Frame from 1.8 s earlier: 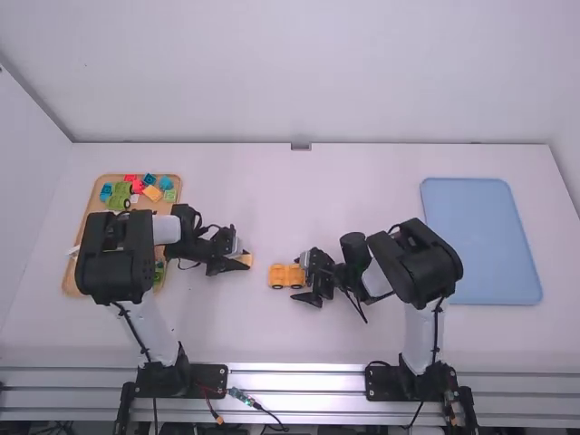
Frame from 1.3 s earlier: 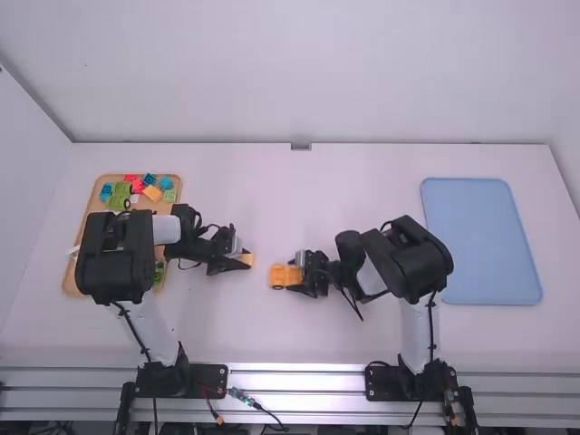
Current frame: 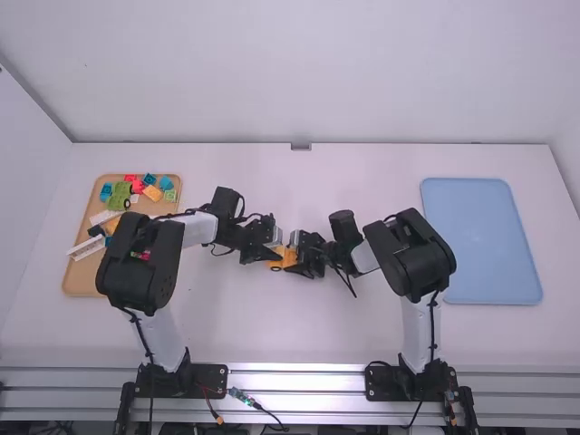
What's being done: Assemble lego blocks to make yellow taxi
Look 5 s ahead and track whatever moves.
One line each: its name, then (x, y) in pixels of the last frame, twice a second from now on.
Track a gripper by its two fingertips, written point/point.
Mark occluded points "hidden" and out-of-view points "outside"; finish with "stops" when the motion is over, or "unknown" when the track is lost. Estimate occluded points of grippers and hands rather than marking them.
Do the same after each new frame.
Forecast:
robot's left gripper: (282, 247)/(281, 256) (279, 250)/(279, 259) (283, 251)/(283, 260) (285, 251)/(285, 260) (282, 251)/(283, 259) (282, 251)/(282, 259) (282, 250)/(283, 261) (282, 247)/(283, 265) (281, 236)/(283, 266) (278, 255)/(278, 255) (268, 248)/(268, 248)

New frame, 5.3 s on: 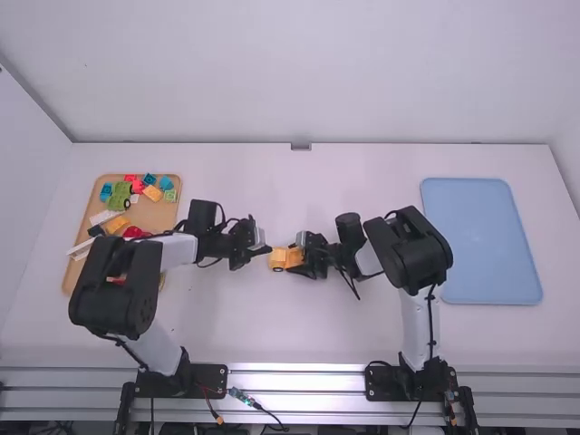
robot's left gripper: (272, 250)/(272, 250) (276, 252)/(276, 252) (280, 257)/(280, 257) (284, 258)/(284, 258) (285, 254)/(285, 254) (271, 257)/(271, 257) (251, 223)/(252, 230) (223, 197)/(239, 220) (176, 178)/(208, 178) (146, 176)/(178, 159) (135, 179)/(164, 160)
robot's right gripper: (288, 267)/(290, 248) (288, 267)/(290, 248) (288, 267)/(290, 248) (288, 267)/(290, 248) (290, 265)/(292, 245) (293, 263)/(296, 244) (293, 263)/(296, 244) (293, 269)/(299, 238) (303, 271)/(314, 241) (312, 252)/(329, 221) (315, 250)/(332, 219)

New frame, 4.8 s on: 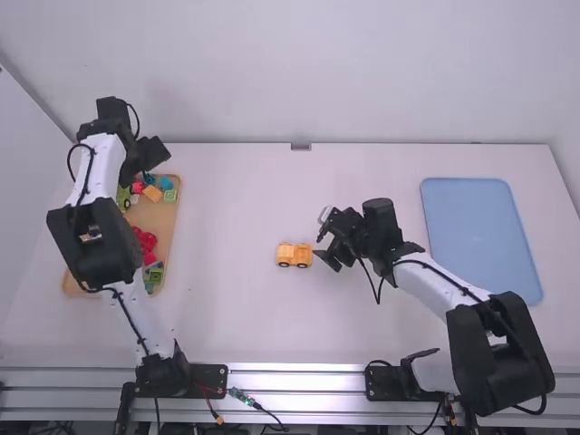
robot's left gripper: (135, 178)/(164, 159) (139, 188)/(166, 170) (135, 198)/(156, 181) (140, 201)/(159, 185) (145, 204)/(161, 190) (148, 203)/(161, 191) (150, 202)/(160, 192) (153, 201)/(161, 193) (154, 200)/(163, 192) (156, 198)/(161, 193) (151, 199)/(157, 193)

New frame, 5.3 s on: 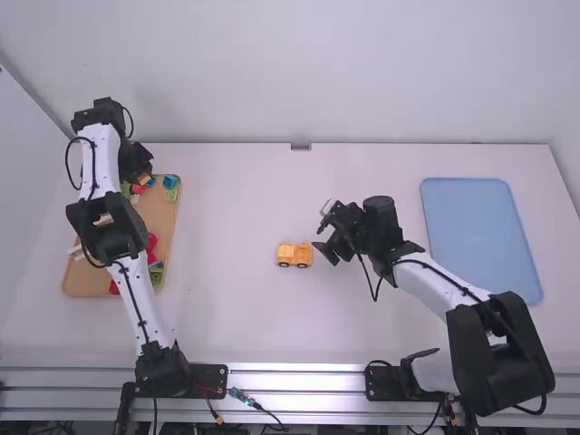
yellow lego block: (142, 178) hidden hidden hidden (220, 191) (250, 216) (275, 225) (284, 228) stops
robot's left gripper: (140, 182)/(146, 176) (175, 153)/(183, 150) (194, 150)/(202, 147) (210, 176)/(217, 174) (214, 197)/(223, 198) (251, 221)/(255, 229) (281, 226)/(282, 235) (289, 229)/(288, 239) (290, 222)/(291, 232) stops
robot's right gripper: (313, 241)/(334, 212) (320, 232)/(345, 206) (320, 232)/(345, 206) (320, 232)/(344, 205) (316, 229)/(340, 203) (299, 239)/(310, 203) (293, 242)/(295, 206) (289, 234)/(286, 208) (284, 237)/(280, 212) (283, 231)/(281, 213) (283, 231)/(281, 215)

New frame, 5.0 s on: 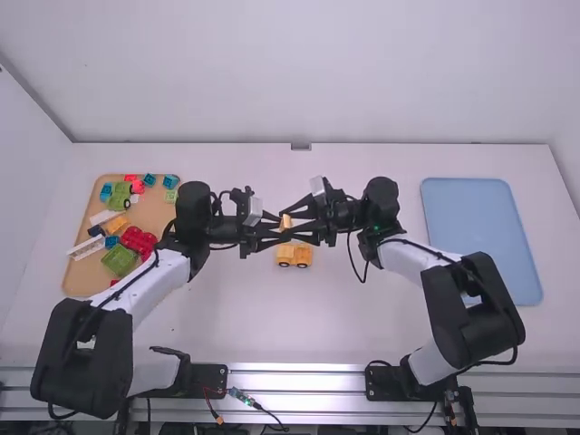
yellow lego block: (285, 226) (285, 225) (285, 226) (301, 216) (316, 206) (338, 225) hidden hidden hidden hidden (351, 256)
robot's left gripper: (289, 224)/(290, 234) (289, 223)/(290, 233) (288, 211)/(291, 247) (281, 208)/(290, 240) (275, 208)/(289, 235) (264, 194)/(284, 220) (257, 186)/(278, 215) stops
robot's right gripper: (283, 231)/(281, 215) (283, 229)/(281, 217) (283, 228)/(281, 218) (299, 216)/(298, 207) (311, 204)/(314, 198) (332, 221)/(337, 214) (350, 253)/(353, 245) (341, 254)/(346, 246) (337, 245)/(346, 244) (355, 245)/(362, 252) (356, 247)/(359, 258)

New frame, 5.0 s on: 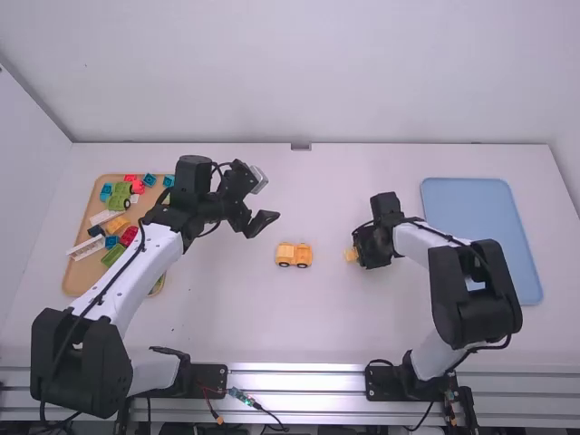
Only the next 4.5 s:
robot's left gripper: (255, 185)/(277, 214) (255, 185)/(277, 214) (254, 178)/(277, 207) (258, 187)/(276, 220) (278, 208)/(283, 243) (285, 221)/(283, 258) (285, 226)/(283, 264) (289, 232)/(287, 268) (292, 236)/(289, 270) (293, 233)/(292, 267)
robot's right gripper: (356, 247)/(359, 258) (352, 241)/(361, 274) (352, 218)/(375, 246) (333, 233)/(357, 204) (352, 244)/(363, 208) (350, 266)/(350, 227) (353, 270)/(349, 234) (353, 268)/(346, 235) (352, 267)/(346, 237) (350, 263)/(347, 246)

